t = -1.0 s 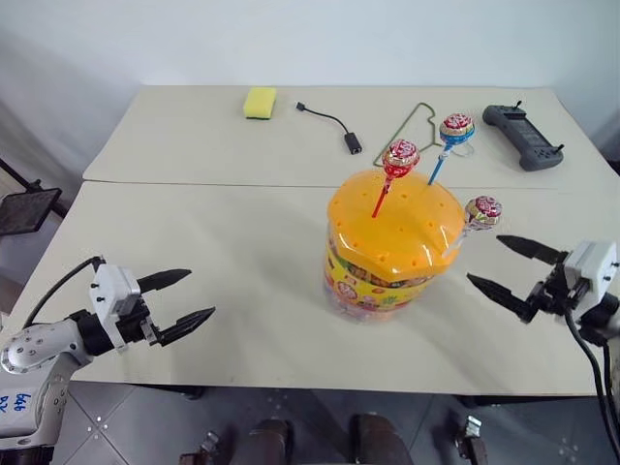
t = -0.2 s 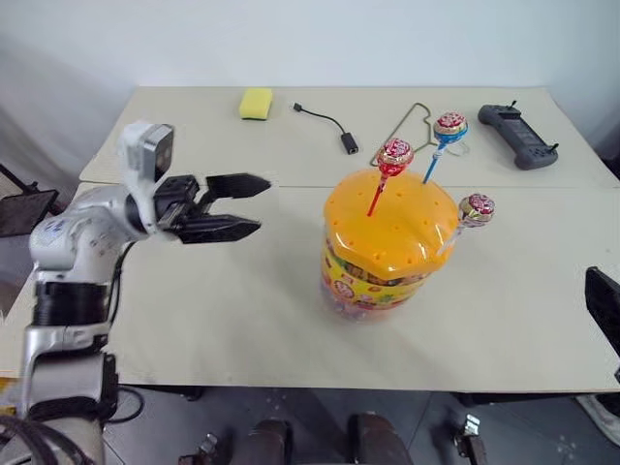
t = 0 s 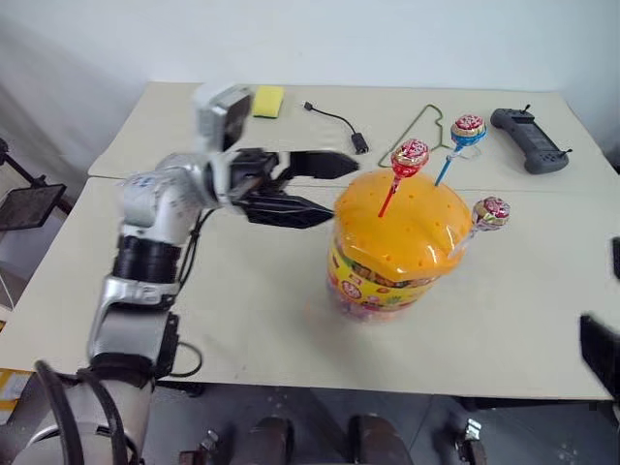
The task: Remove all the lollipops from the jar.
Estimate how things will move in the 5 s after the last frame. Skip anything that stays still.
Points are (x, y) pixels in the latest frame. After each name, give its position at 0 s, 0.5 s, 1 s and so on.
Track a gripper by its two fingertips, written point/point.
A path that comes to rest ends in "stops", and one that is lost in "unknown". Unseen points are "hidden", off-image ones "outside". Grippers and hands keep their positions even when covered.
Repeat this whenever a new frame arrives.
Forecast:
red lollipop: (398, 169) (398, 169) (398, 169) (325, 142) (195, 215) (148, 285) (144, 286) (144, 286) (144, 286) (144, 286) hidden
blue lollipop: (453, 139) (453, 139) (453, 139) (453, 139) (453, 139) (450, 127) (439, 107) (430, 106) stops
purple lollipop with white stick: (479, 219) (479, 219) (479, 219) (479, 219) (479, 219) (491, 196) (504, 160) (494, 157) (506, 183) (535, 247) (545, 289)
candy jar with orange lid: (390, 243) (390, 243) (390, 243) (390, 243) (390, 243) (397, 235) (402, 223) (397, 222) stops
left gripper: (358, 166)/(335, 214) (392, 178)/(374, 227) (399, 192)/(393, 213) (327, 171)/(328, 176) (197, 234)/(198, 237) (133, 276)/(140, 286) (147, 211)/(158, 236) (218, 172)/(221, 203) (254, 183)/(254, 216) (275, 211)/(273, 249) (282, 222)/(279, 261)
right gripper: (614, 237)/(583, 315) outside outside outside (469, 298)/(485, 393) (449, 261)/(454, 327) (484, 216)/(473, 265) (503, 194)/(484, 229) (505, 197)/(484, 218) (539, 262)/(529, 272) (546, 280)/(542, 287)

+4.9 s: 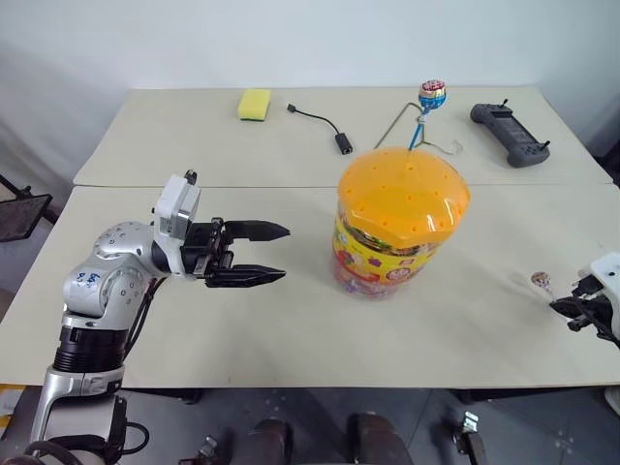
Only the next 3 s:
blue lollipop: (430, 106) (430, 106) (430, 106) (461, 134) (544, 207) (575, 274) (573, 299)
left gripper: (290, 232)/(286, 273) (250, 182)/(252, 212) (243, 174)/(245, 199) (264, 193)/(264, 223) (296, 226)/(295, 266) (293, 251)/(294, 293) (246, 260)/(256, 293)
right gripper: (552, 302)/(549, 305) (523, 193)/(513, 214) (443, 136)/(434, 160) (433, 153)/(428, 169) (530, 222)/(526, 228) (552, 266)/(546, 280) (506, 235)/(491, 279)

